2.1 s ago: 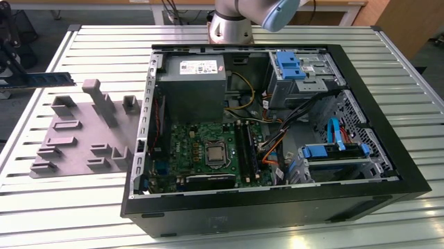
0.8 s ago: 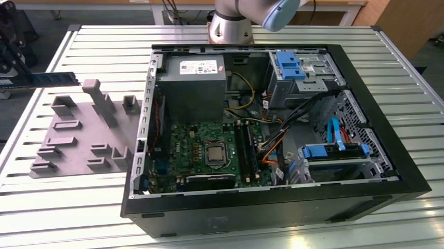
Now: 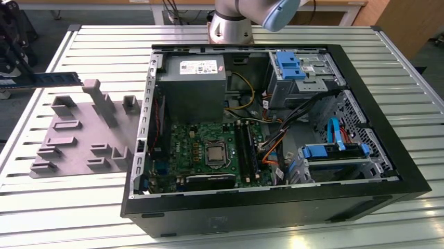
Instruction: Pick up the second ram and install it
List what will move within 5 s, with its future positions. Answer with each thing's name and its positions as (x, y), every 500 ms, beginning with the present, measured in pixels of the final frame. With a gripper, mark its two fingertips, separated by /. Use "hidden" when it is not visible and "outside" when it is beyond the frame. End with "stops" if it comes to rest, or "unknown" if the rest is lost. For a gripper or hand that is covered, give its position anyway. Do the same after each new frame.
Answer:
blue RAM stick: (30, 80) (32, 80) (34, 80) (36, 80) (38, 80) (40, 80) (42, 80) (43, 80) (45, 80) (47, 80) (49, 80)
gripper: (36, 92)/(35, 94) (37, 92)/(36, 94) (39, 92)/(38, 94) (41, 92)/(40, 94) (42, 92)/(42, 94) (44, 92)/(43, 94) (46, 92)/(45, 94) (48, 91)/(47, 93) (50, 91)/(49, 93) (51, 91)/(51, 93) (53, 91)/(53, 93)

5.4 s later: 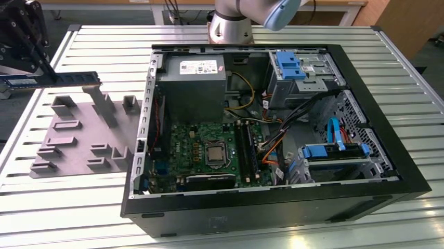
blue RAM stick: (51, 80) (52, 80) (54, 80) (56, 80) (58, 80) (60, 80) (62, 80) (64, 80) (65, 80) stops
gripper: (55, 91)/(54, 93) (57, 91)/(56, 93) (58, 91)/(58, 93) (60, 91)/(59, 93) (61, 91)/(60, 93) (62, 91)/(62, 93) (65, 91)/(64, 93) (67, 91)/(66, 93) (68, 91)/(68, 93) stops

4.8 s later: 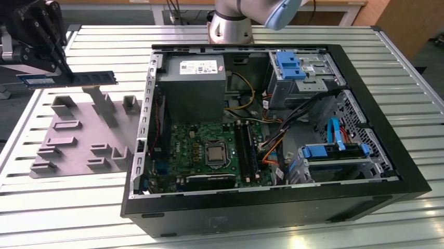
blue RAM stick: (68, 80) (70, 80) (71, 80) (73, 80) (75, 80) (77, 80) (78, 80) (80, 80) (81, 79) stops
gripper: (71, 91)/(70, 93) (73, 91)/(72, 93) (74, 91)/(74, 93) (76, 90)/(75, 92) (78, 90)/(77, 92) (79, 90)/(79, 92) (81, 90)/(80, 92) (82, 90)/(82, 92) (84, 90)/(83, 92) stops

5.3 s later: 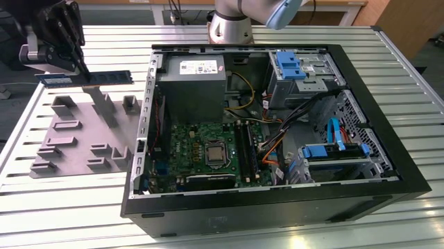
blue RAM stick: (85, 79) (87, 79) (88, 79) (90, 79) (91, 79) (93, 79) (96, 79) (100, 79) (103, 78) (107, 78) (110, 78)
gripper: (87, 90)/(87, 92) (89, 90)/(88, 92) (90, 90)/(90, 92) (91, 90)/(91, 92) (93, 90)/(92, 92) (95, 90)/(94, 92) (98, 90)/(97, 92) (102, 90)/(102, 92) (106, 89)/(105, 91) (109, 89)/(109, 91) (112, 89)/(112, 91)

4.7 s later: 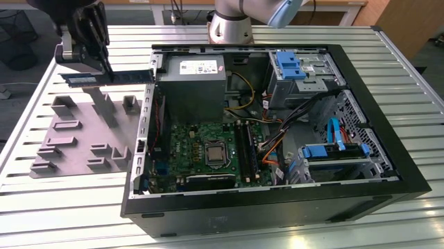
blue RAM stick: (108, 78) (112, 78) (115, 78) (118, 78) (121, 78) (125, 77) (128, 77) (130, 77) (133, 77) (135, 77) (138, 77)
gripper: (110, 89)/(110, 91) (113, 89)/(113, 91) (116, 89)/(116, 91) (119, 89)/(119, 91) (122, 89)/(122, 91) (125, 89)/(125, 91) (128, 89)/(128, 91) (131, 89)/(131, 90) (133, 88)/(133, 90) (136, 88)/(136, 90) (139, 88)/(138, 90)

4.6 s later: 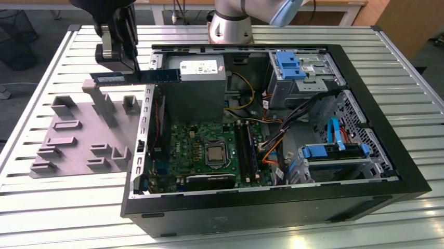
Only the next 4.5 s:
blue RAM stick: (136, 77) (139, 77) (142, 77) (144, 77) (148, 77) (151, 77) (154, 77) (159, 77) (163, 77) (168, 77)
gripper: (137, 88)/(136, 90) (139, 88)/(139, 90) (142, 88)/(142, 90) (145, 88)/(144, 90) (147, 88)/(147, 90) (150, 88)/(150, 90) (154, 88)/(154, 90) (159, 88)/(159, 89) (163, 87)/(163, 89) (167, 87)/(167, 89)

